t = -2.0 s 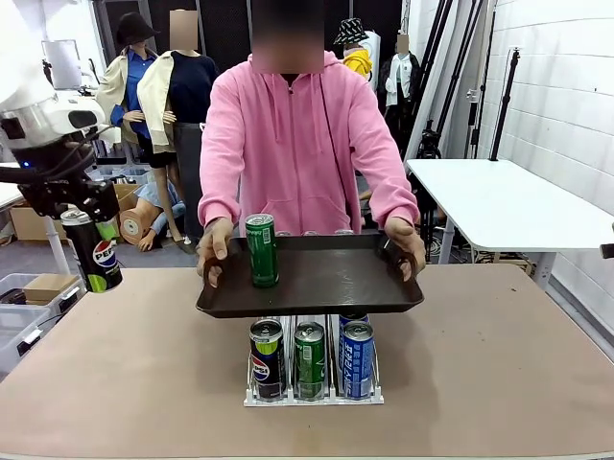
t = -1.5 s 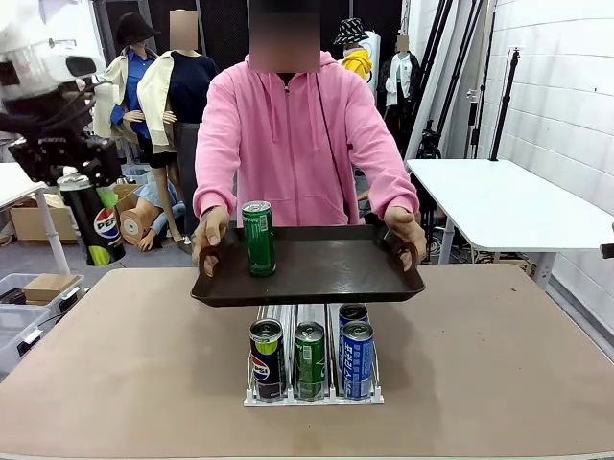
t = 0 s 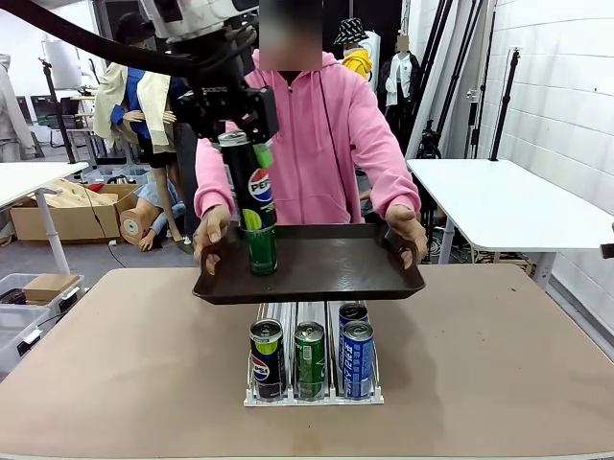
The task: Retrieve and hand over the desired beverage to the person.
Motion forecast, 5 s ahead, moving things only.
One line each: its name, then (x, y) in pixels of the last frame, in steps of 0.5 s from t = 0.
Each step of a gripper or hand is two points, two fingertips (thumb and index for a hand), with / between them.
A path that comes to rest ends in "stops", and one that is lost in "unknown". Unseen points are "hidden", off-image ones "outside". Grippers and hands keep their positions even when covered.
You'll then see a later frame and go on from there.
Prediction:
black Pepsi can: (248, 181) (288, 197) (318, 211) (328, 224) (329, 230) (329, 239) (328, 243) (328, 242) (329, 242) (328, 239) (328, 236)
robot's left gripper: (248, 167)/(218, 164) (295, 174)/(264, 171) (328, 192)/(298, 188) (344, 208)/(314, 200) (348, 220)/(319, 212) (344, 225)/(316, 217) (345, 235)/(316, 227) (345, 232)/(315, 224) (351, 207)/(308, 196) (350, 197)/(307, 185) (350, 198)/(307, 187)

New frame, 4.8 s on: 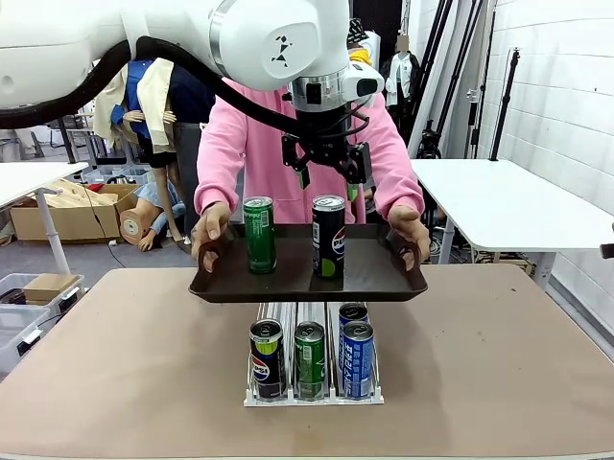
black Pepsi can: (328, 237) (327, 236) (328, 236) (328, 237) (328, 236) (328, 236) (334, 220) (371, 181) (441, 153) (481, 155) (485, 164)
green soda can: (260, 235) (259, 235) (260, 235) (260, 235) (260, 235) (261, 234) (267, 218) (313, 179) (404, 155) (472, 159) (491, 170)
dark brown serving tray: (308, 262) (308, 261) (308, 261) (308, 261) (308, 261) (309, 260) (314, 245) (352, 204) (425, 174) (475, 172) (484, 178)
hand on the left: (214, 238)/(195, 260) (213, 238)/(195, 259) (214, 238)/(195, 259) (214, 239)/(195, 260) (215, 238)/(196, 259) (216, 238)/(196, 259) (224, 222)/(205, 244) (273, 181)/(259, 206) (377, 156)/(370, 180) (464, 165)/(463, 184) (494, 175)/(496, 191)
hand on the right: (400, 217)/(423, 259) (399, 216)/(422, 258) (399, 216)/(423, 258) (399, 216)/(423, 258) (399, 215)/(423, 258) (399, 215)/(423, 257) (401, 202)/(423, 242) (429, 166)/(443, 201) (468, 139)/(469, 165) (467, 139)/(471, 156) (469, 147)/(473, 162)
robot's left gripper: (350, 198)/(307, 186) (350, 198)/(307, 187) (350, 198)/(307, 187) (345, 192)/(302, 182) (270, 146)/(225, 145) (158, 147)/(111, 158) (115, 192)/(80, 219) (90, 241)/(70, 279) (79, 246)/(64, 288) (82, 247)/(66, 289) (69, 240)/(55, 284)

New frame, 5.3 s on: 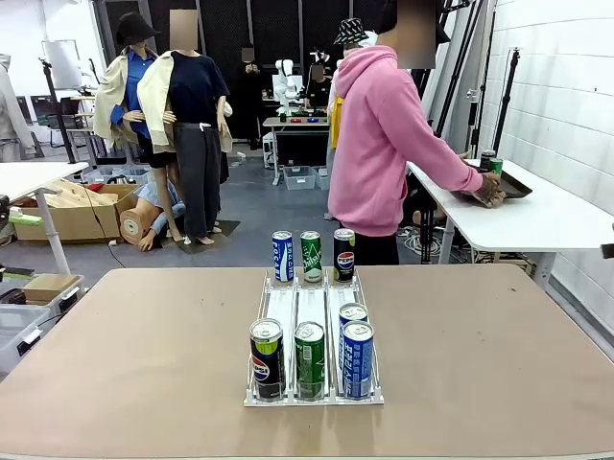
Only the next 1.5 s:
hand on the left: (500, 180)/(503, 195) (506, 183)/(509, 198) (442, 201)/(442, 215) (359, 238)/(351, 251)
hand on the right: (470, 152)/(473, 167) (477, 159)/(472, 172) (428, 160)/(420, 173) outside

